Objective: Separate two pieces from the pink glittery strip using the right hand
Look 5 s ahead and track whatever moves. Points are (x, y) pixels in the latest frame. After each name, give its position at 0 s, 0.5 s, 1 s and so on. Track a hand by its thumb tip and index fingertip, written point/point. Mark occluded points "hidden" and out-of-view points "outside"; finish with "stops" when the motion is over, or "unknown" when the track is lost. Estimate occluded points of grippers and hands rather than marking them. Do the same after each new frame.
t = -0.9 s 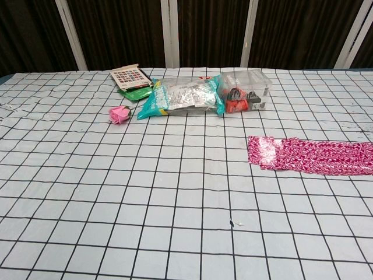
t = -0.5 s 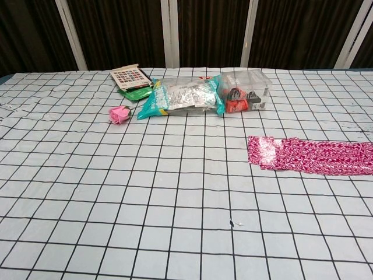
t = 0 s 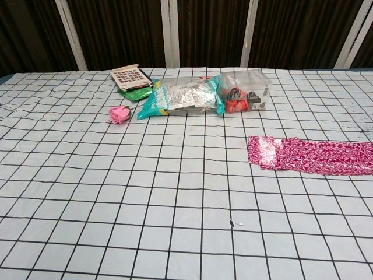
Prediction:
pink patterned card: (262, 150) (262, 150) (262, 150) (262, 150) (262, 150) (260, 150) (243, 151) (219, 155) (213, 158) stops
right robot hand: outside outside (362, 146)/(318, 118) (311, 162)/(273, 141) (293, 170)/(261, 150) (291, 172)/(259, 153) (272, 175)/(242, 155) (246, 182)/(217, 160) (262, 160)/(232, 140) (305, 162)/(271, 141) (305, 173)/(273, 153)

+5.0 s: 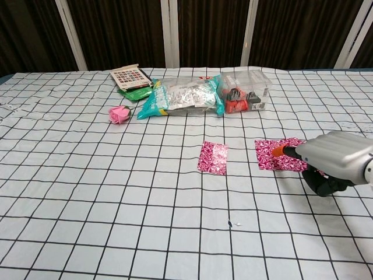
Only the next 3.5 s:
pink patterned card: (272, 155) (269, 156) (270, 171) (280, 195) (287, 205) (288, 207) stops
right robot hand: (305, 173)/(273, 153) (302, 179)/(269, 158) (308, 199)/(269, 175) (328, 227)/(280, 200) (331, 225)/(279, 195) (324, 158)/(279, 116) outside outside

